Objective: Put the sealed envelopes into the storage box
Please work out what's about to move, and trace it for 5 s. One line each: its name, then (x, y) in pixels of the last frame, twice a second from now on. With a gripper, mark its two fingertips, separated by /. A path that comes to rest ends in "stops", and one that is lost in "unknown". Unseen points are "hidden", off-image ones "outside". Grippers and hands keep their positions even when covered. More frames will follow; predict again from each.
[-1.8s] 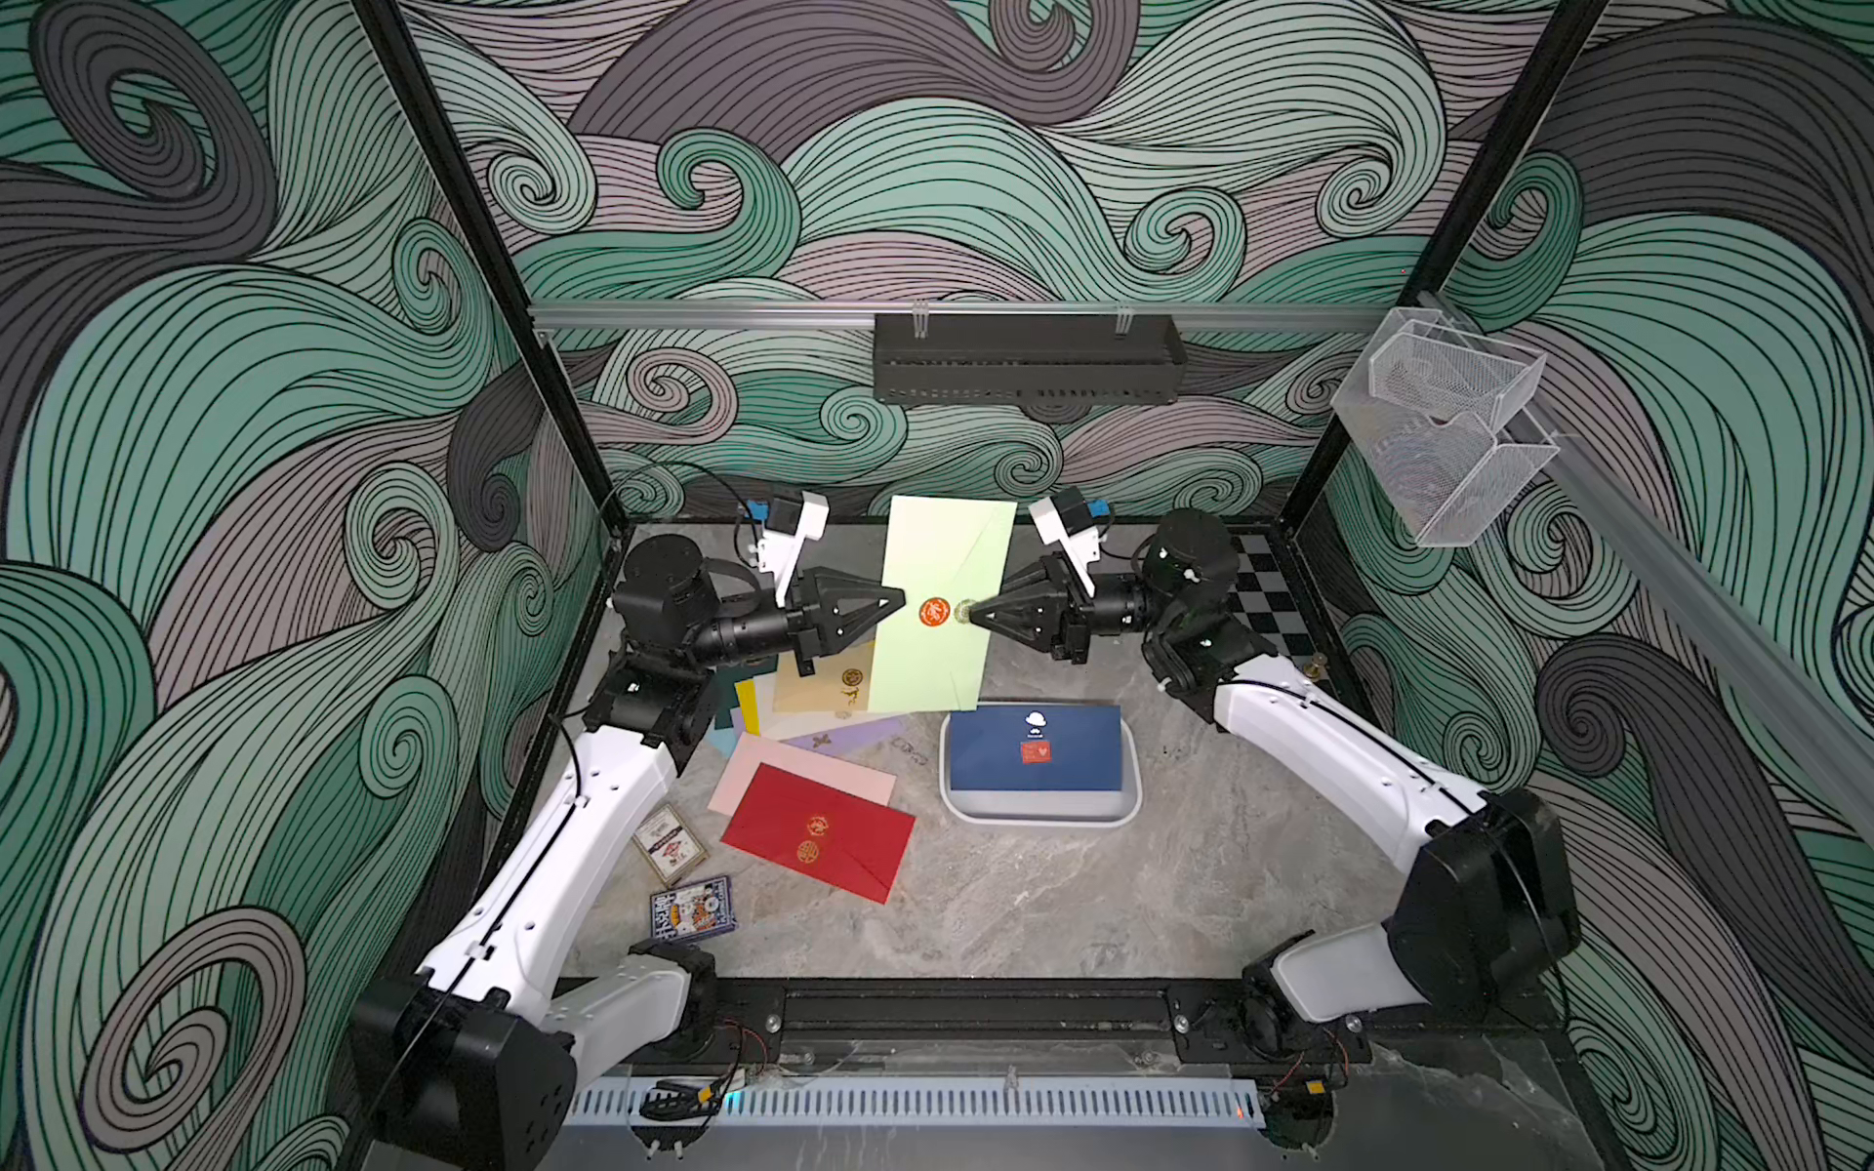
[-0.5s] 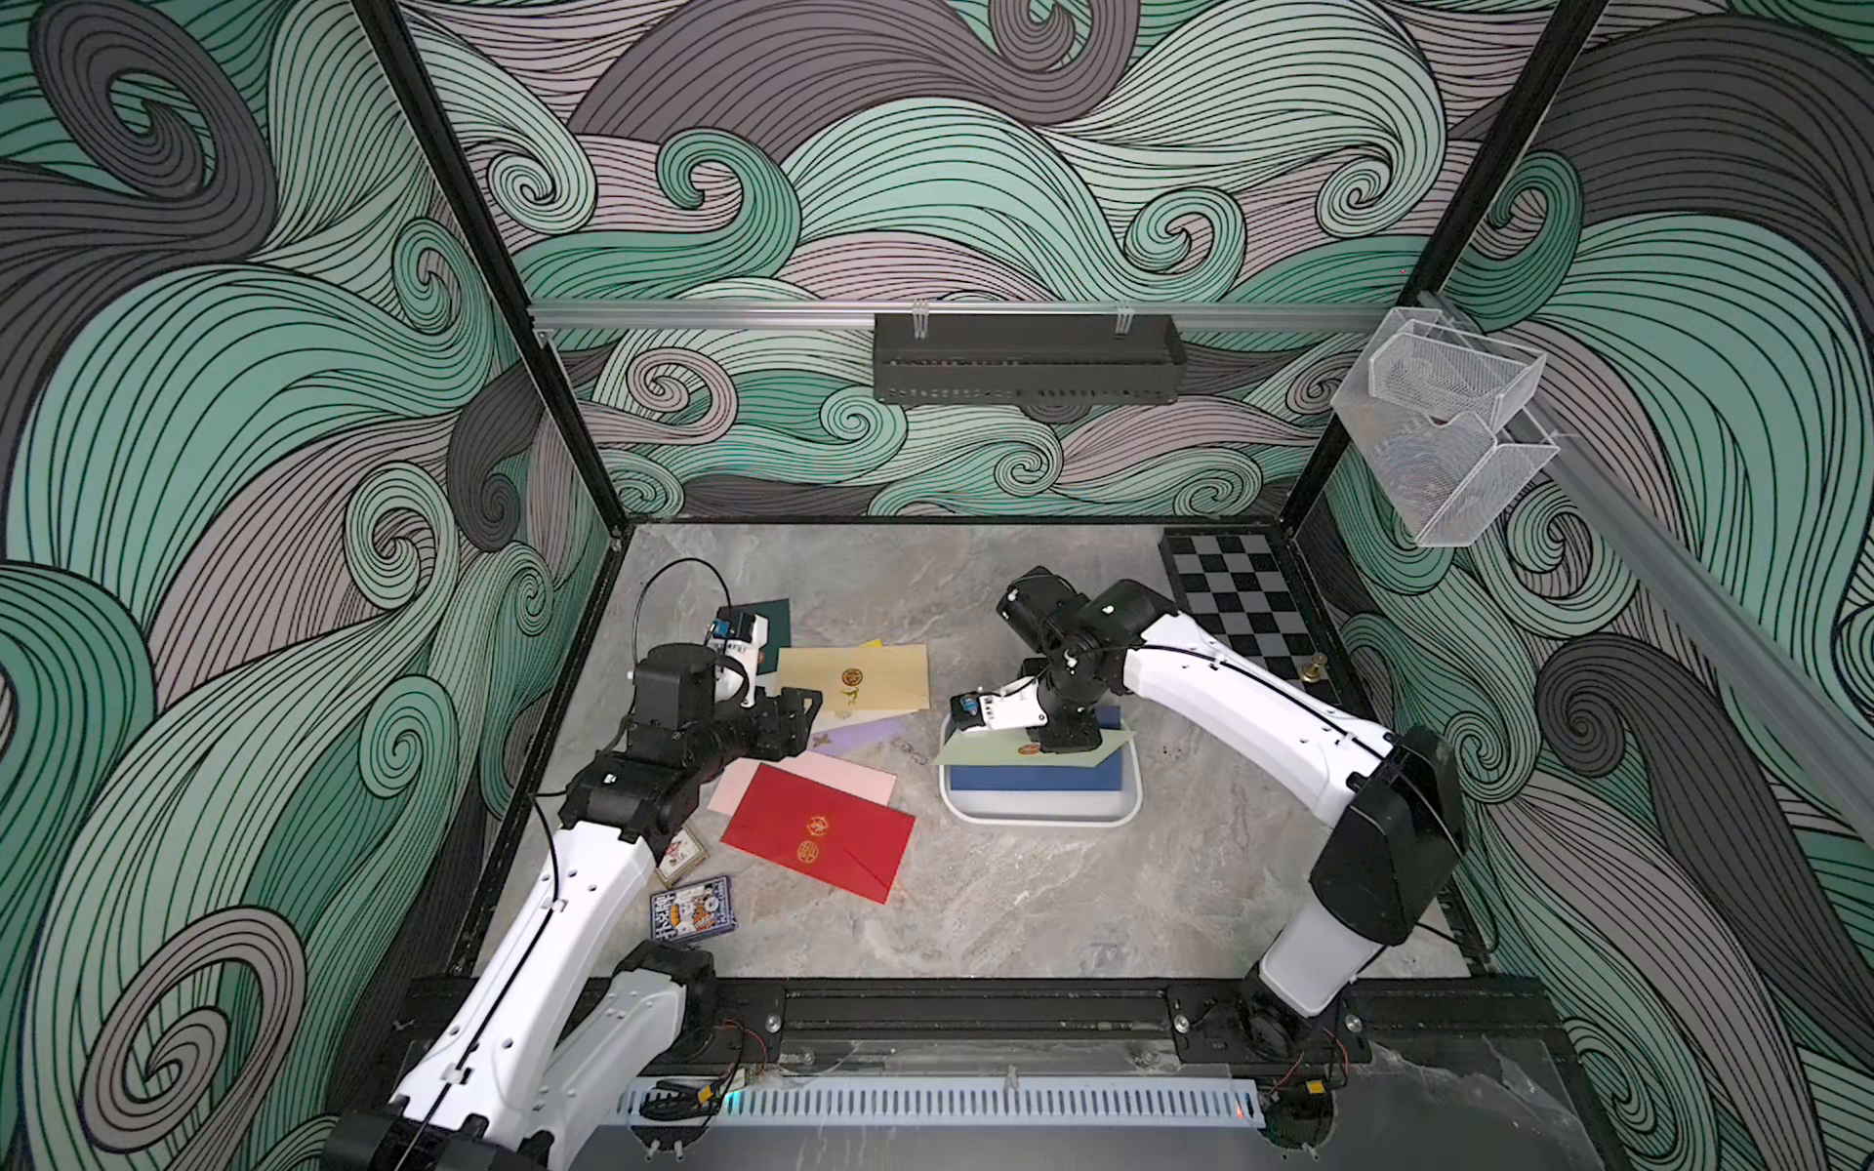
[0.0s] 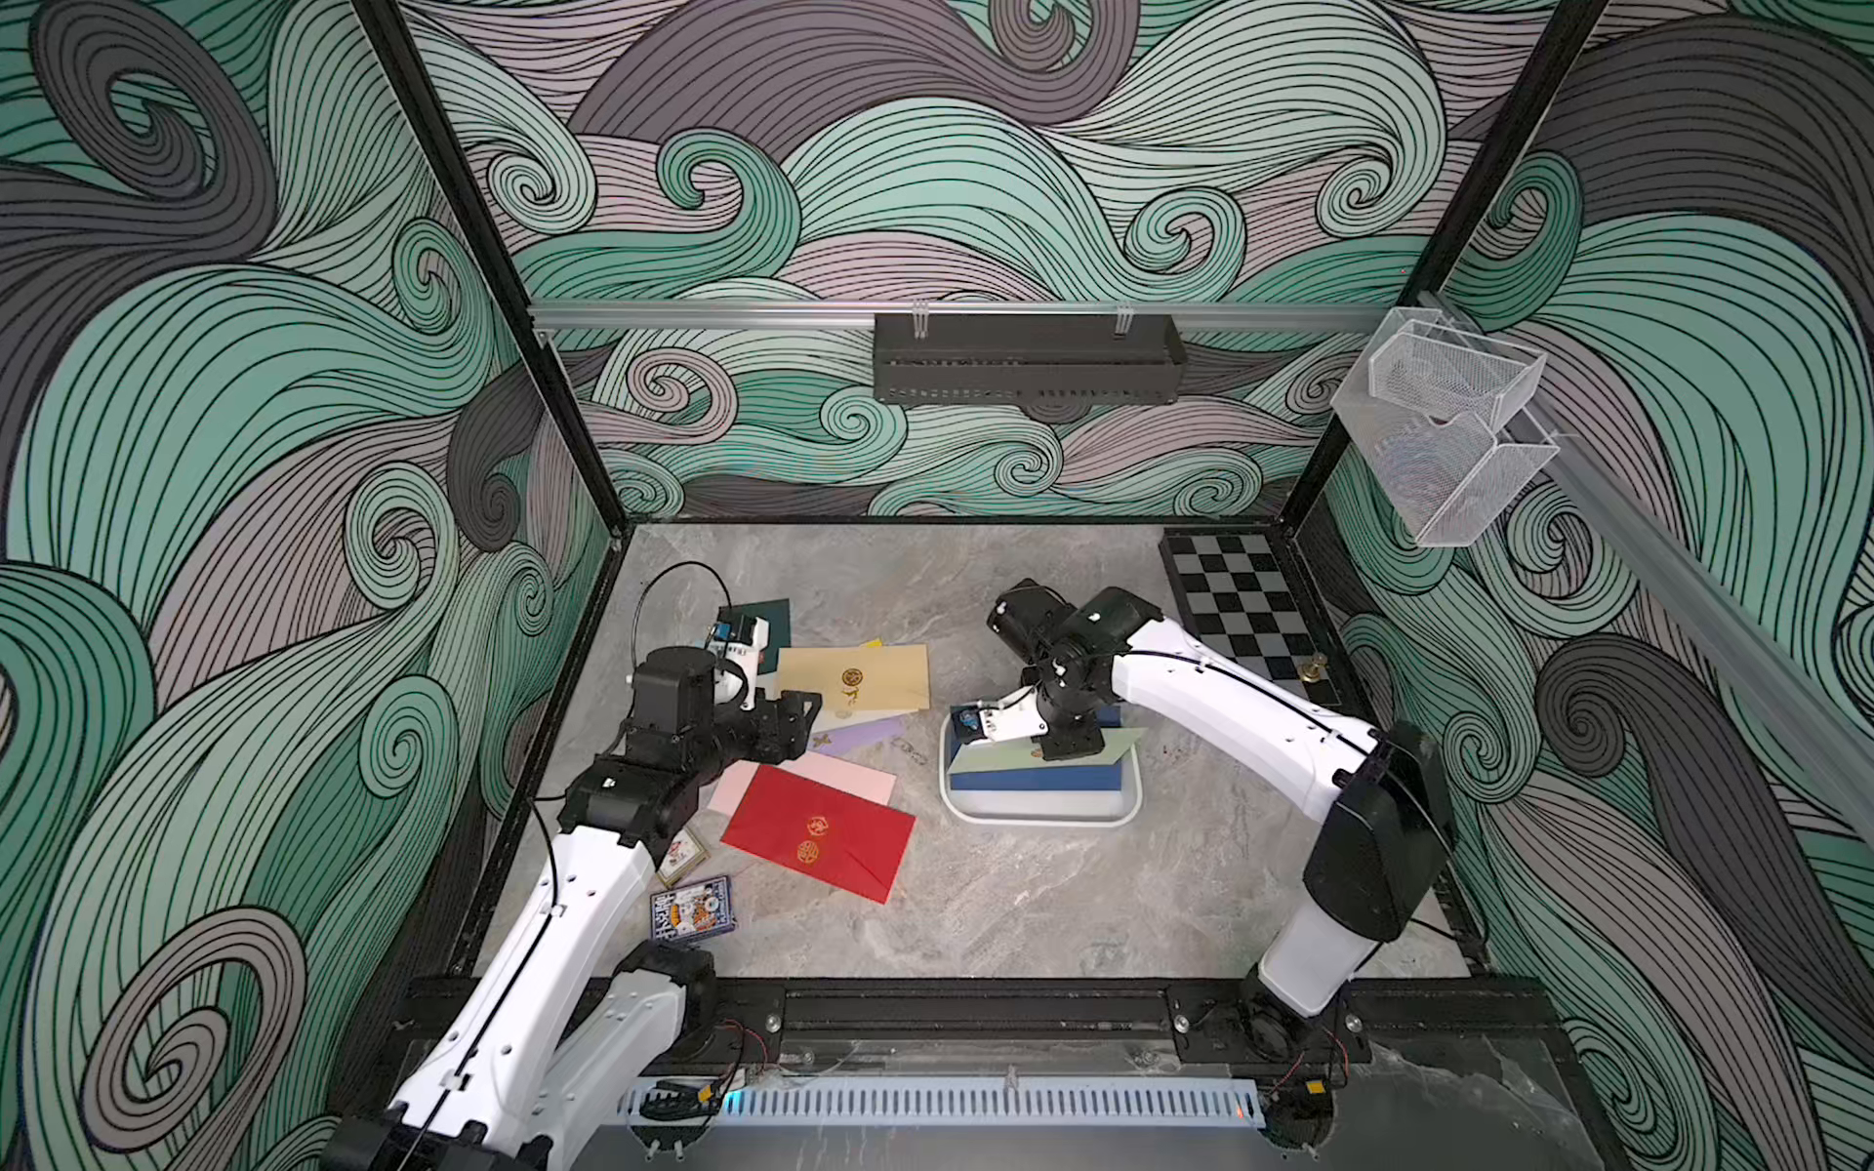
tan envelope: (852, 682) (852, 682) (852, 682) (852, 682) (852, 682) (852, 682) (853, 676) (878, 650) (916, 659) (936, 706) (923, 690)
left gripper: (823, 697)/(811, 735) (823, 697)/(812, 735) (829, 690)/(820, 724) (838, 661)/(837, 679) (829, 656)/(811, 679) (831, 659)/(811, 679) (833, 653)/(813, 674) (843, 607)/(826, 639) (880, 619)/(850, 659) (920, 703)/(891, 735) (913, 680)/(898, 696)
right gripper: (1048, 749)/(1048, 758) (1038, 751)/(1044, 760) (1013, 707)/(1042, 720) (979, 600)/(997, 629) (929, 626)/(961, 641) (910, 644)/(943, 658) (891, 642)/(924, 653) (920, 623)/(936, 633) (959, 639)/(965, 648) (980, 688)/(983, 701) (993, 662)/(984, 705)

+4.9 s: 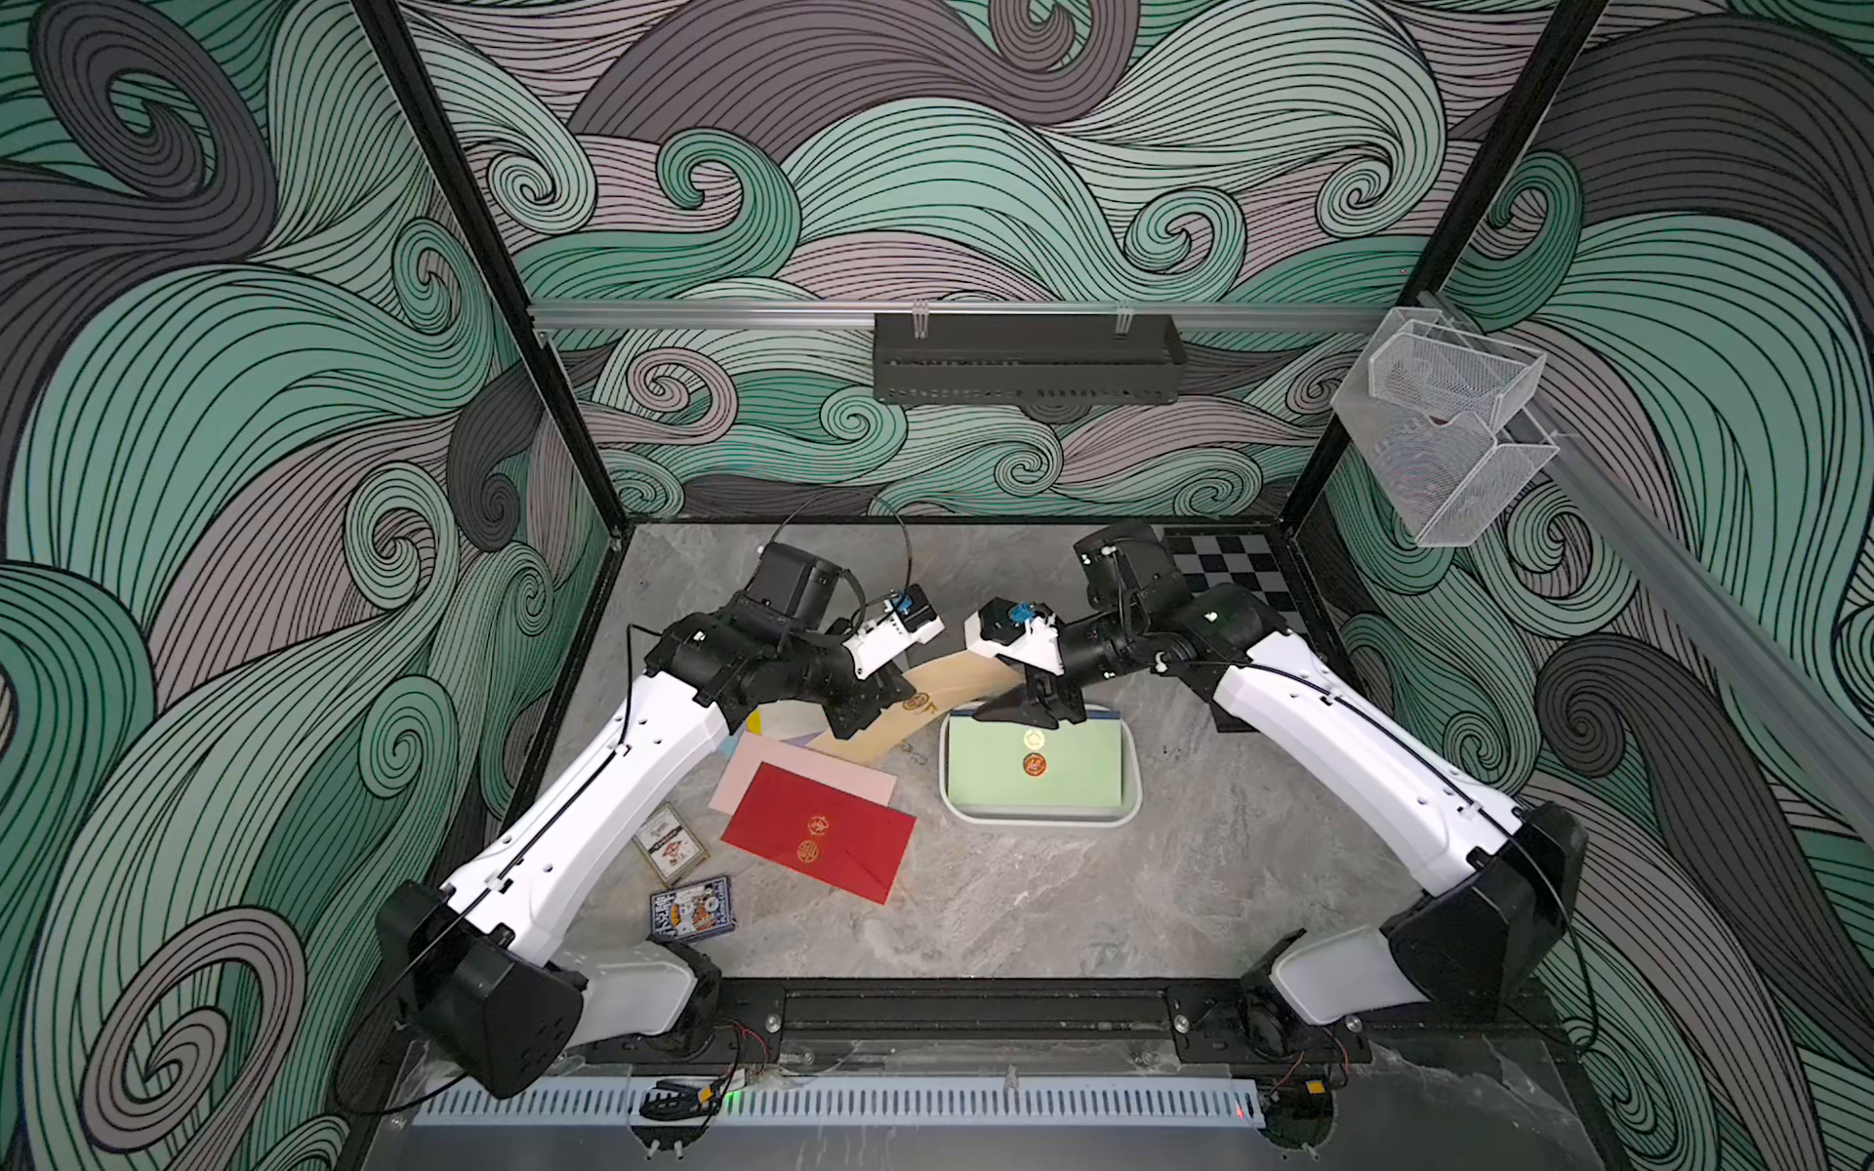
tan envelope: (919, 706) (936, 626) (954, 590) (962, 586) (993, 556) (993, 694) (1037, 741) (1044, 753) (1038, 767) stops
left gripper: (911, 694)/(893, 711) (921, 623)/(916, 634) (932, 592)/(932, 601) (939, 589)/(939, 595) (890, 609)/(870, 647) (829, 682)/(814, 726) (826, 706)/(811, 747) (826, 706)/(811, 747) (826, 706)/(811, 747) (821, 702)/(802, 738) (815, 697)/(790, 727)
right gripper: (987, 676)/(978, 717) (1018, 603)/(1009, 657) (1020, 572)/(1007, 619) (993, 594)/(990, 610) (1016, 574)/(1016, 583) (1016, 688)/(1019, 697) (1045, 738)/(1048, 747) (1045, 750)/(1048, 759) (1029, 743)/(1051, 752) (997, 716)/(1024, 724) (962, 684)/(990, 693)

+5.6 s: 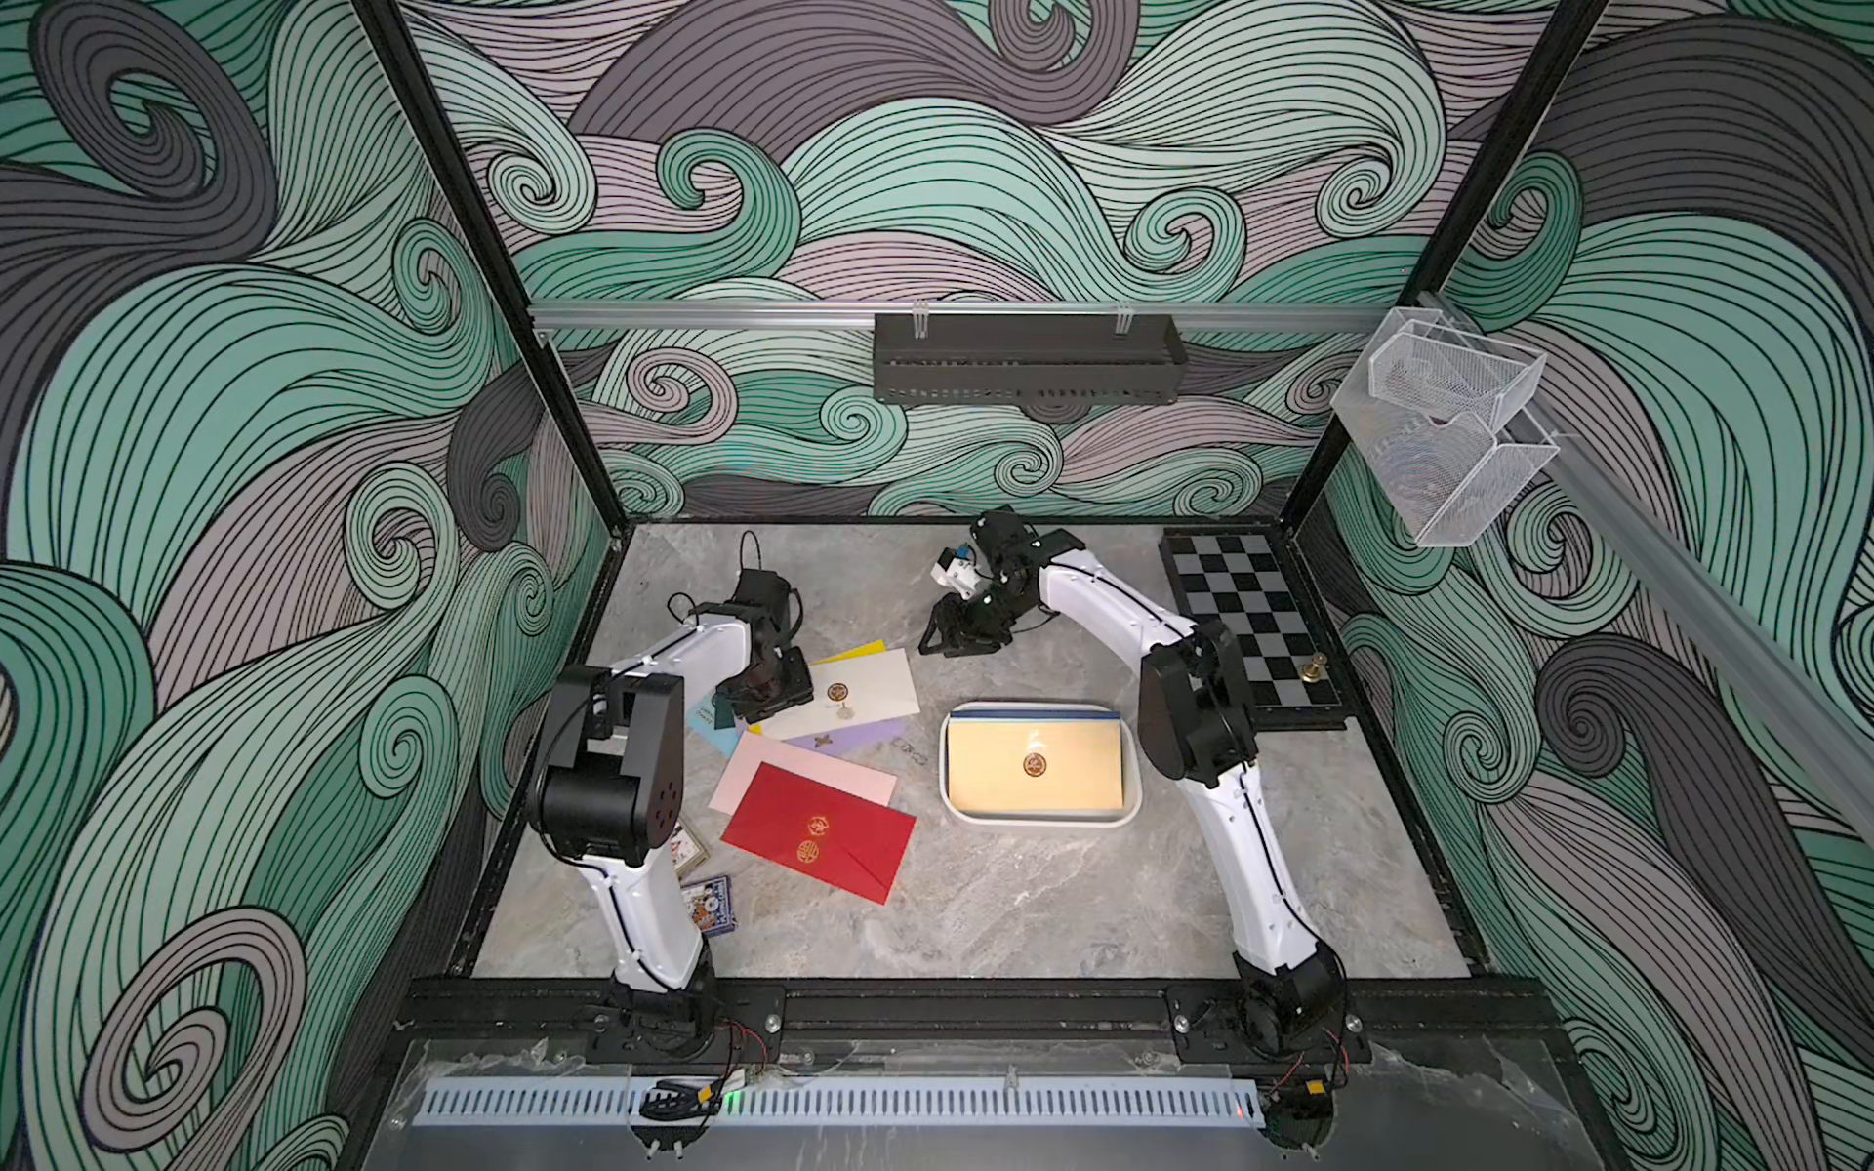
white envelope: (837, 694) (842, 689) (847, 684) (852, 679) (874, 640) (925, 684) (934, 711) (927, 703) (915, 643) (935, 615) (945, 612)
left gripper: (808, 691)/(776, 714) (813, 687)/(781, 711) (818, 683)/(786, 708) (823, 679)/(791, 706) (830, 616)/(813, 647) (902, 701)/(868, 731) (916, 724)/(886, 748) (909, 703)/(889, 719) (895, 643)/(886, 654) (908, 615)/(907, 623) (922, 614)/(922, 623)
right gripper: (919, 647)/(949, 656) (914, 648)/(941, 657) (908, 649)/(933, 658) (902, 650)/(925, 659) (926, 611)/(933, 620) (971, 666)/(974, 673) (982, 690)/(985, 699) (992, 673)/(991, 694) (1017, 601)/(1003, 650) (1005, 588)/(989, 633) (982, 610)/(978, 628)

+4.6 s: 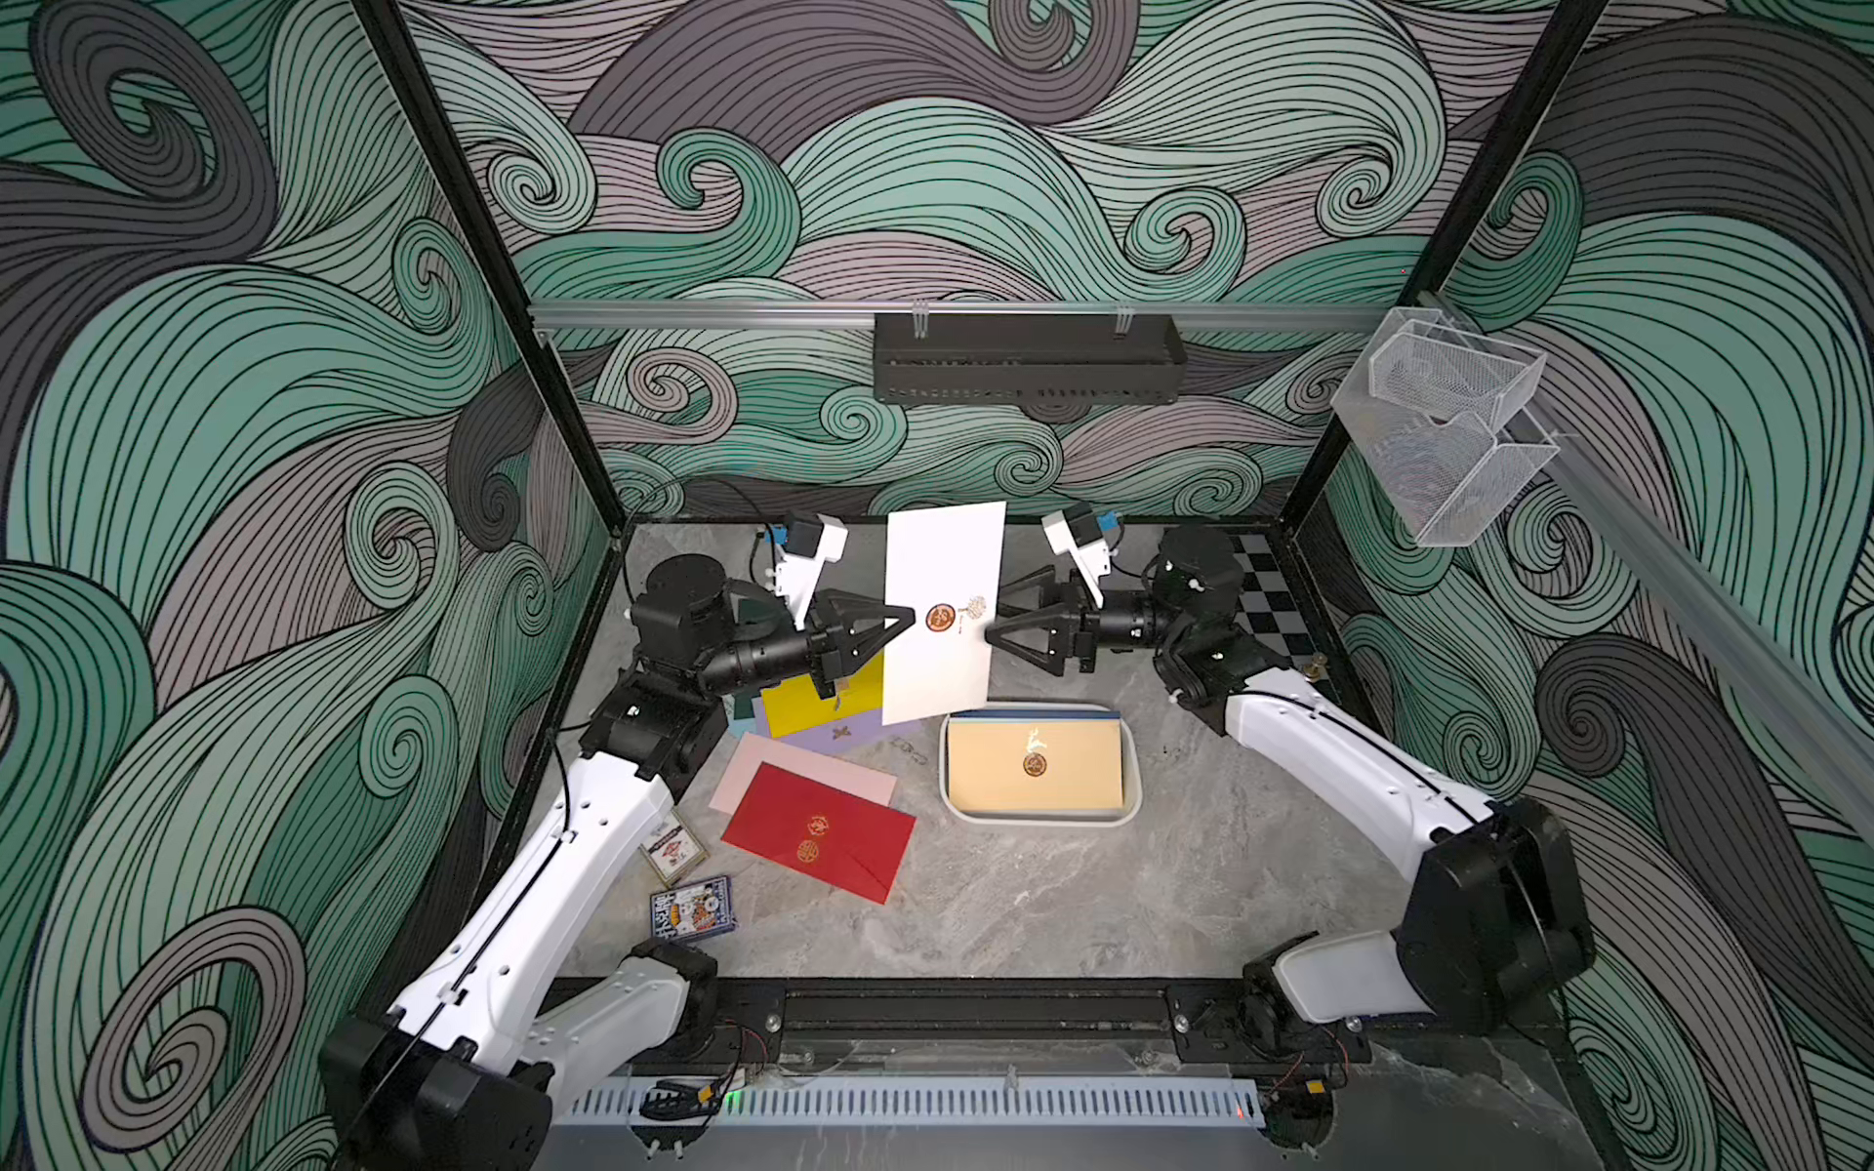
white envelope: (943, 612) (945, 612) (978, 620) (1034, 713) (1047, 747) (1040, 779) stops
left gripper: (914, 612)/(914, 621) (924, 614)/(924, 623) (859, 640)/(841, 687) (819, 689)/(808, 735) (817, 694)/(805, 738) (817, 694)/(805, 738) (825, 684)/(817, 720) (829, 679)/(818, 707) (817, 688)/(785, 714) stops
right gripper: (998, 591)/(984, 632) (978, 615)/(976, 627) (1003, 623)/(1004, 632) (1044, 707)/(1047, 716) (1049, 741)/(1054, 749) (1040, 755)/(1051, 761) (1031, 676)/(1053, 696) (1012, 611)/(1041, 639) (952, 613)/(981, 628) (917, 641)/(946, 659) (905, 641)/(931, 659)

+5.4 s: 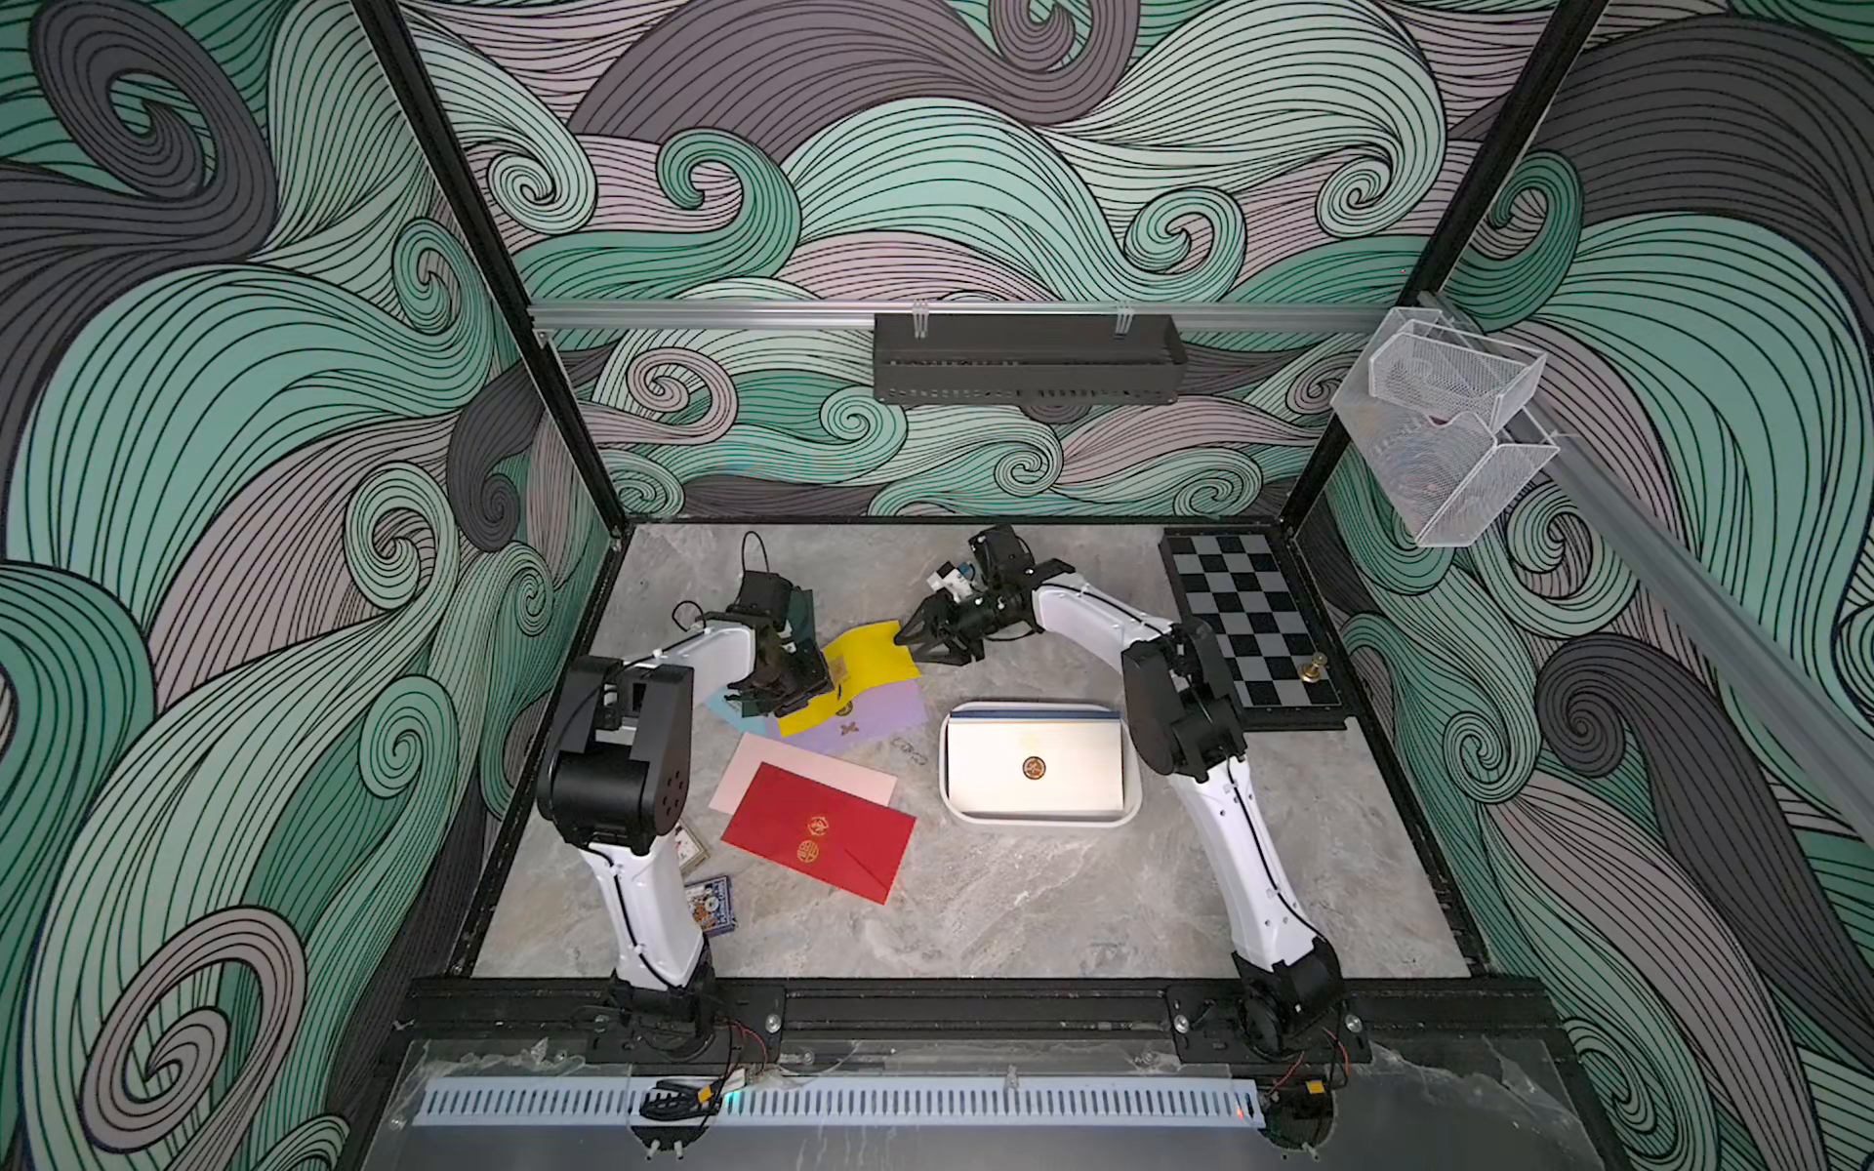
right gripper: (896, 641)/(919, 659) (902, 616)/(920, 639) (931, 638)/(955, 656) (925, 654)/(950, 669) (914, 644)/(936, 664) (914, 633)/(933, 656) (918, 624)/(936, 648) (923, 615)/(939, 639) (928, 637)/(946, 657) stops

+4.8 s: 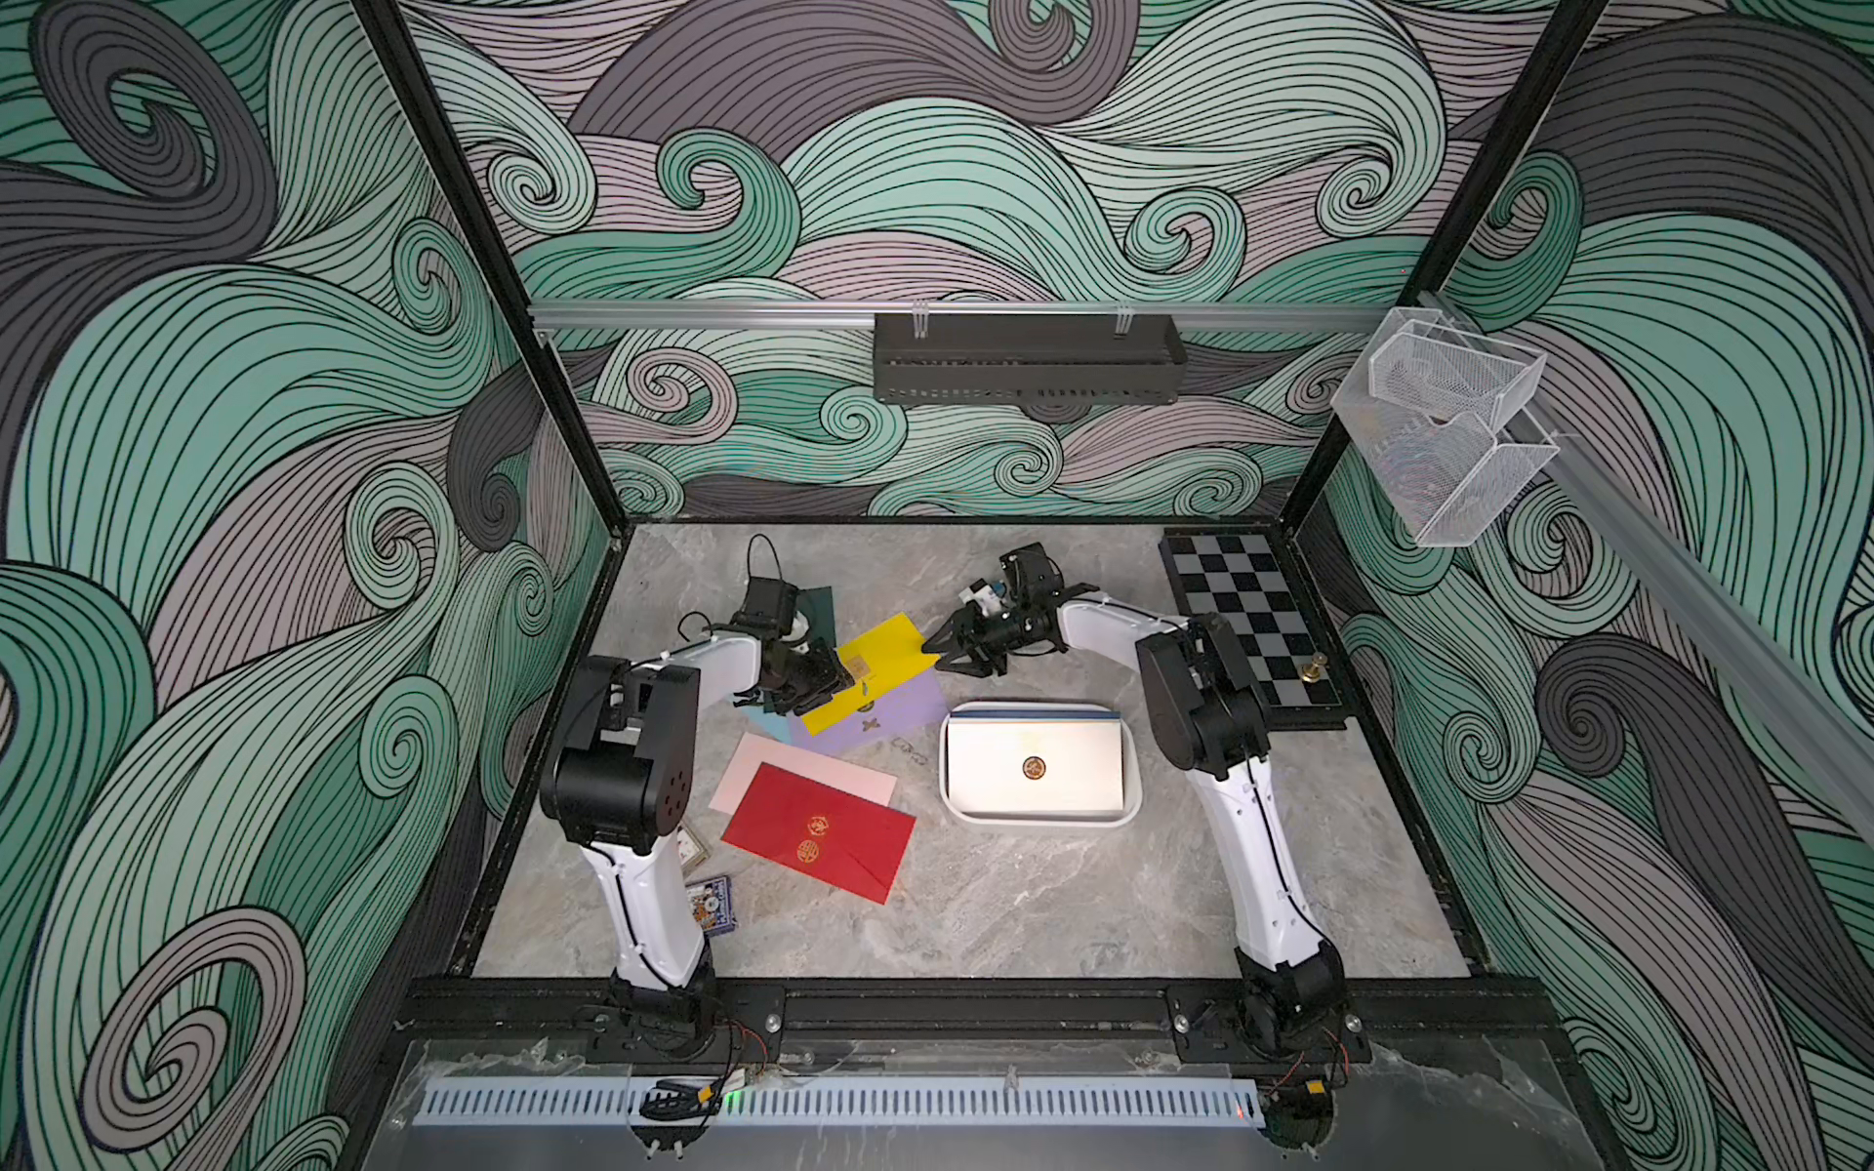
yellow envelope: (867, 673) (873, 673) (890, 676) (893, 679) (893, 672) (891, 657) (909, 632) (941, 601) (988, 624) (1045, 711) (1058, 717)
left gripper: (852, 679)/(817, 706) (858, 679)/(823, 706) (865, 679)/(830, 703) (857, 679)/(825, 703) (857, 679)/(825, 703) (866, 677)/(834, 701) (855, 680)/(829, 706) (831, 687)/(814, 717) (817, 694)/(804, 725) stops
right gripper: (919, 647)/(940, 667) (919, 644)/(937, 667) (946, 644)/(964, 665) (954, 646)/(972, 667) (938, 642)/(958, 665) (911, 633)/(923, 647) (921, 615)/(928, 624) (957, 591)/(961, 600) (1003, 622)/(1006, 631) (1051, 719)/(1057, 728) (1057, 726)/(1063, 735)

